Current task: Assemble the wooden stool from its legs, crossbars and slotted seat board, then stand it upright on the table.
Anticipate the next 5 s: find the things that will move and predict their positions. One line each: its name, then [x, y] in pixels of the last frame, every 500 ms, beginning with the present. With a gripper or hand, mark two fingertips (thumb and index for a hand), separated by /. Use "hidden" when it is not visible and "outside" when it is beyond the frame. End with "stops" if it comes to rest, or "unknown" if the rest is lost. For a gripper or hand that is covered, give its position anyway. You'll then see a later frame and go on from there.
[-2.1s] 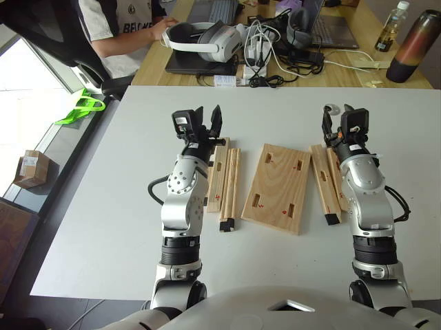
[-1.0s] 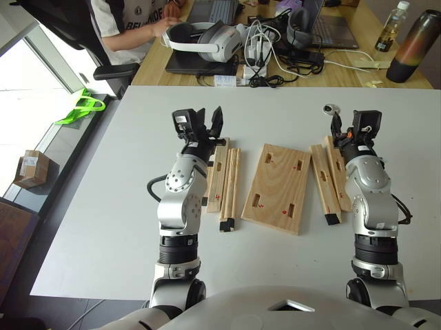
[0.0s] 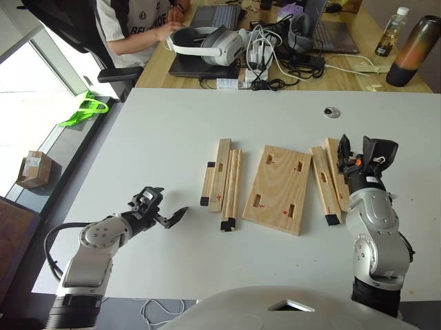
short crossbar with black ends: [207, 184] [208, 185] [208, 185] [198, 180] [183, 177] [159, 190] [160, 195] [178, 129] [231, 45] [276, 64] [282, 61]
wooden leg marked 4: [219, 175] [221, 175] [222, 175] [224, 171] [225, 168] stops
grooved wooden leg with black tip: [231, 190] [236, 190] [240, 190] stops
left gripper: [164, 189]/[188, 207] [177, 190]/[197, 209] [190, 192]/[206, 210] [184, 180]/[203, 197] [172, 171]/[193, 186] [160, 182]/[177, 195] [161, 188]/[170, 199] [174, 122]/[185, 134] [225, 33]/[240, 51] [274, 47]/[288, 66] [274, 47]/[289, 68]
right gripper: [344, 134]/[365, 135] [338, 127]/[358, 129] [332, 119]/[351, 122] [332, 116]/[351, 119] [335, 115]/[353, 119] [342, 118]/[359, 122] [358, 114]/[376, 122] [342, 77]/[358, 78] [282, 23]/[299, 15] [276, 17]/[297, 13] [291, 12]/[306, 12]

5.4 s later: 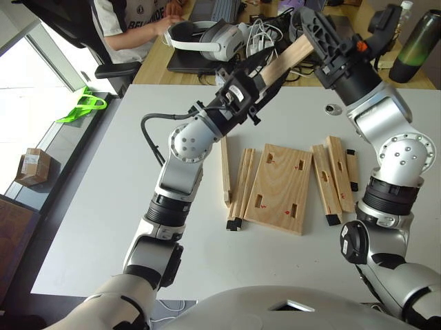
short crossbar with black ends: [287, 59] [353, 95] [365, 147] [364, 149] [358, 152] [353, 154] [355, 153] [355, 154] [360, 164] [381, 174] hidden
wooden leg marked 3: [340, 174] [340, 174] [340, 174] [340, 174] [340, 175] [340, 175] [340, 175] [340, 177] [346, 178] [356, 177] [358, 174]
short crossbar with black ends: [352, 171] [352, 171] [352, 171] [352, 171] [353, 171] [354, 171] [354, 171] [354, 171] [357, 170] [362, 170] [363, 171]
left gripper: [274, 47]/[290, 69] [155, 50]/[197, 54] [145, 105]/[188, 89] [148, 103]/[192, 90] [150, 103]/[194, 91] [152, 103]/[196, 91] [151, 102]/[195, 89] [151, 101]/[195, 87] [151, 101]/[195, 88] [150, 101]/[194, 86] [148, 101]/[192, 85]
right gripper: [303, 8]/[314, 11] [371, 62]/[382, 66] [378, 121]/[388, 123] [366, 126]/[374, 125] [360, 129]/[368, 128] [359, 120]/[369, 120] [377, 64]/[396, 61] [377, 74]/[395, 73] [375, 102]/[391, 103] [366, 150]/[378, 151] [347, 160]/[362, 155]

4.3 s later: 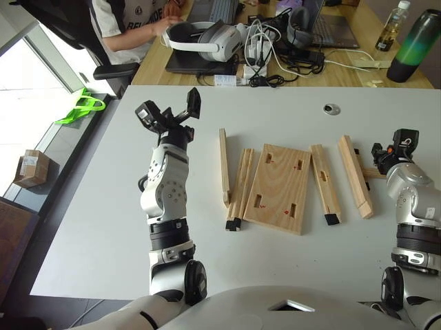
slotted wooden seat board: [278, 189] [278, 189] [278, 189] [278, 189] [278, 189] [278, 189] [278, 189] [273, 182] [261, 168] [254, 162] [255, 163]
short crossbar with black ends: [381, 174] hidden [385, 158] [327, 72] [305, 51] [295, 50] [269, 32] [240, 25] [241, 84] [241, 131] [240, 140]
wooden leg marked 4: [225, 168] [225, 168] [225, 168] [225, 168] [225, 168] [225, 168] [225, 168] [223, 168] [209, 161] [201, 157] [201, 157]
wooden leg marked 3: [356, 177] [358, 177] [357, 166] [304, 105] [284, 90] [275, 90] [248, 70] [206, 51] [202, 85] [206, 119] [209, 124]
grooved wooden leg with black tip: [241, 190] [241, 190] [241, 190] [241, 190] [241, 190] [241, 190] [241, 190] [238, 187] [219, 174] [207, 167] [207, 167]
left gripper: [151, 100]/[195, 87] [149, 101]/[193, 85] [148, 103]/[191, 86] [211, 69]/[248, 61] [227, 63]/[253, 57] [226, 66]/[243, 59] [200, 42]/[214, 38] [157, 13]/[173, 9] [171, 47]/[187, 42] [187, 85]/[202, 82] [197, 89]/[211, 90]
right gripper: [375, 144]/[386, 148] [352, 159]/[366, 155] [347, 153]/[361, 149] [292, 93]/[299, 94] [270, 78]/[276, 79] [260, 78]/[266, 77] [264, 133]/[267, 140] [276, 179]/[278, 189] [266, 178]/[267, 183] [289, 180]/[288, 182] [310, 176]/[309, 178]
human hand on the left: [172, 17]/[181, 20] [173, 17]/[182, 19] [173, 16]/[182, 19] [172, 14]/[181, 16] [172, 13]/[181, 16] [172, 13]/[181, 16] [173, 13]/[182, 15] [173, 14]/[182, 18] [173, 11]/[181, 16] [185, 7]/[195, 12] [183, 2]/[194, 5]
human hand on the right: [165, 14]/[173, 18] [167, 14]/[174, 18] [167, 14]/[174, 18] [165, 11]/[173, 15] [165, 10]/[172, 14] [165, 10]/[172, 14] [166, 9]/[173, 14] outside [170, 3]/[178, 6] [171, 4]/[179, 6] outside

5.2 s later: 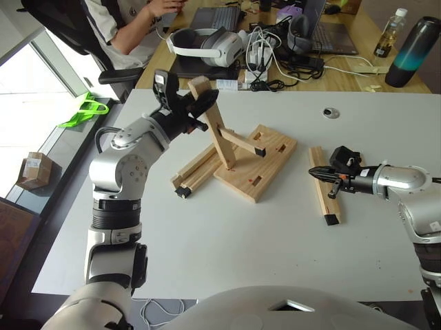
short crossbar with black ends: [243, 142] [245, 147] [255, 151] stops
wooden leg marked 4: [201, 157] [192, 152] [189, 153] [189, 153] [189, 153] [175, 131] [139, 75] [104, 19] [180, 7] [243, 12] [268, 10]
wooden leg marked 3: [213, 123] [212, 132] [220, 134] stops
left gripper: [205, 88]/[219, 90] [200, 99]/[214, 100] [202, 87]/[220, 90] [183, 115]/[203, 123] [165, 143]/[186, 156] [142, 135]/[167, 150] [113, 75]/[142, 86] [83, 15]/[117, 23] [170, 1]/[204, 6] [218, 3]/[239, 36] [155, 2]/[189, 28]
right gripper: [309, 170]/[309, 172] [309, 163]/[309, 166] [308, 159]/[308, 161] [314, 153]/[313, 155] [320, 148]/[317, 150] [323, 144]/[320, 146] outside outside outside outside outside
human hand on the left: [176, 0]/[187, 1] [175, 17]/[184, 21] [177, 1]/[184, 4] [184, 1]/[191, 4] [190, 1]/[198, 3] [194, 1]/[201, 3] [193, 1]/[200, 2] [192, 0]/[199, 1] outside [174, 13]/[183, 17] [175, 14]/[184, 18]

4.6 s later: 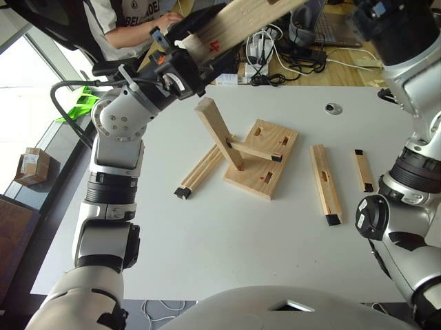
slotted wooden seat board: [262, 159] [262, 159] [262, 159] [266, 160] [267, 161] [283, 162] [274, 169] [273, 170] [273, 171] [275, 163] [279, 149]
short crossbar with black ends: [255, 151] [255, 151] [255, 151] [269, 155] [272, 155] [309, 151] [311, 152] [313, 152] [313, 152] [314, 143] [314, 129]
wooden leg marked 4: [254, 14] [271, 9] [289, 3] [342, 129] [338, 157] [348, 140] [337, 137] [333, 134] [328, 133] [328, 124] [334, 112]
wooden leg marked 3: [222, 135] [222, 135] [222, 135] [232, 143] [235, 146] [279, 157] [287, 168] [292, 170] [294, 173] [296, 161] [296, 142]
slotted wooden leg with black tip: [326, 184] [326, 184] [326, 184] [326, 184] [326, 184] [339, 183] [342, 183] stops
left gripper: [225, 4]/[242, 44] [138, 2]/[176, 24] [52, 0]/[110, 3] [214, 124]/[234, 164] [227, 133]/[254, 175] [234, 126]/[255, 164] [242, 123]/[262, 161] [250, 123]/[269, 163] [251, 124]/[270, 164] [252, 120]/[271, 160] [252, 113]/[273, 153]
right gripper: outside outside outside [354, 108]/[362, 107] [351, 140]/[359, 140] [347, 126]/[356, 124] [333, 123]/[341, 120] [328, 121]/[336, 117] [322, 120]/[331, 116] [321, 115]/[335, 110] [327, 110]/[345, 103]
human hand on the left: [174, 13]/[183, 17] [175, 14]/[185, 18] [176, 14]/[186, 19] [173, 16]/[182, 19] [174, 16]/[183, 20] [174, 21]/[183, 25] [175, 22]/[184, 26] [175, 22]/[185, 26] [176, 20]/[185, 24] [175, 16]/[185, 22] [181, 7]/[189, 12]

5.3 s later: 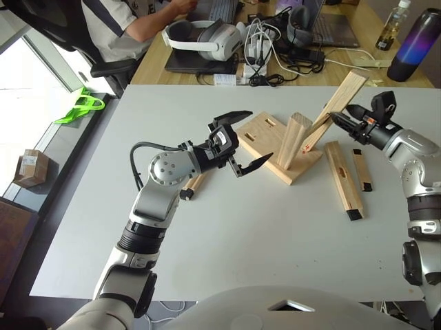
slotted wooden seat board: [278, 147] [280, 150] [281, 152] [281, 153] [281, 153] [300, 165] [310, 171] [307, 169] stops
short crossbar with black ends: [314, 129] [315, 133] [316, 134] [321, 136] [322, 135] [344, 132] [327, 119] [306, 111] [303, 112] [300, 113] [300, 113]
wooden leg marked 4: [334, 111] [338, 116] [339, 117] [340, 119] [342, 117] [370, 136] [357, 119] [336, 100] [332, 101] [327, 104] [327, 104]
wooden leg marked 3: [294, 141] [295, 144] [296, 146] [303, 148] [304, 147] [327, 122] [302, 107] [276, 107] [273, 109] [270, 111] [270, 111]
slotted wooden leg with black tip: [344, 181] [345, 182] [345, 182] [345, 182] hidden [370, 182] hidden hidden [377, 183] [368, 180] [356, 176]
short crossbar with black ends: [363, 171] [363, 171] [363, 171] [363, 171] hidden [380, 174] hidden hidden [387, 175] [380, 172] [373, 166]
left gripper: [253, 112]/[274, 153] [252, 111]/[274, 150] [242, 92]/[270, 129] [196, 32]/[245, 60] [133, 36]/[179, 32] [106, 53]/[154, 38] [114, 64]/[162, 51] [123, 72]/[169, 61] [129, 83]/[174, 74] [135, 87]/[179, 79] [137, 84]/[181, 77]
right gripper: [330, 113]/[347, 107] [313, 119]/[323, 116] [306, 119]/[312, 116] [298, 128]/[303, 124] [239, 129]/[244, 126] [313, 106]/[322, 101] [316, 77]/[326, 72] [336, 102]/[348, 98] [397, 171]/[416, 168] [389, 214]/[413, 211] [371, 185]/[385, 182]
human hand on the left: [189, 0]/[197, 2] [193, 1]/[201, 3] [193, 1]/[201, 2] [198, 2]/[206, 3] [195, 1]/[203, 2] [193, 0]/[201, 2] [194, 0]/[201, 1] [194, 0]/[201, 1] [192, 1]/[200, 2] [191, 3]/[199, 4] [189, 2]/[196, 5]

